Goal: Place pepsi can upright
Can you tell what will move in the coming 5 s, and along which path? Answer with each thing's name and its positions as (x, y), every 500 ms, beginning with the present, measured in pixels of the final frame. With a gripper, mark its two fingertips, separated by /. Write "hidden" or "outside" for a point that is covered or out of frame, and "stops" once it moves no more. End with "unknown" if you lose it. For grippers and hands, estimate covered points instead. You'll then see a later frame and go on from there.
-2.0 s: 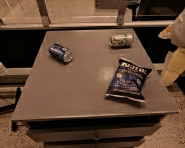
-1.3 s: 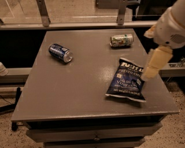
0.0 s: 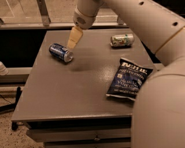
blue Pepsi can: (61, 53) (61, 53) (61, 53) (61, 53) (61, 53) (61, 52) (63, 49) (63, 42) (61, 45) (60, 48) (61, 41)
robot gripper with yellow fingers: (69, 51)/(82, 27) (58, 49)/(74, 29) (51, 52)/(70, 33) (48, 59)/(68, 38) (49, 63)/(69, 43) (52, 62)/(68, 45) (57, 55)/(66, 44) (56, 48)/(65, 37) (52, 51)/(60, 39) (50, 53)/(56, 41) (51, 45)/(58, 35)

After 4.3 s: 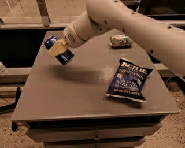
blue Pepsi can: (59, 50) (61, 44) (62, 37) (63, 32) (62, 30) (61, 30) (60, 35) (59, 41) (60, 45) (61, 46) (63, 46)
robot gripper with yellow fingers: (49, 55)/(56, 43) (51, 48)/(57, 37) (52, 40)/(58, 31) (52, 35)/(59, 26) (52, 34)/(59, 23) (52, 35)/(59, 23) (52, 40)/(58, 28) (52, 45)/(57, 33) (53, 49)/(59, 37) (55, 50)/(60, 39) (56, 54)/(64, 38)

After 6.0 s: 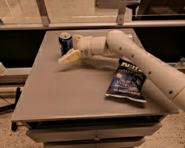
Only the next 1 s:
robot gripper with yellow fingers: (59, 62)/(72, 36) (68, 61)/(85, 34) (84, 61)/(105, 32)

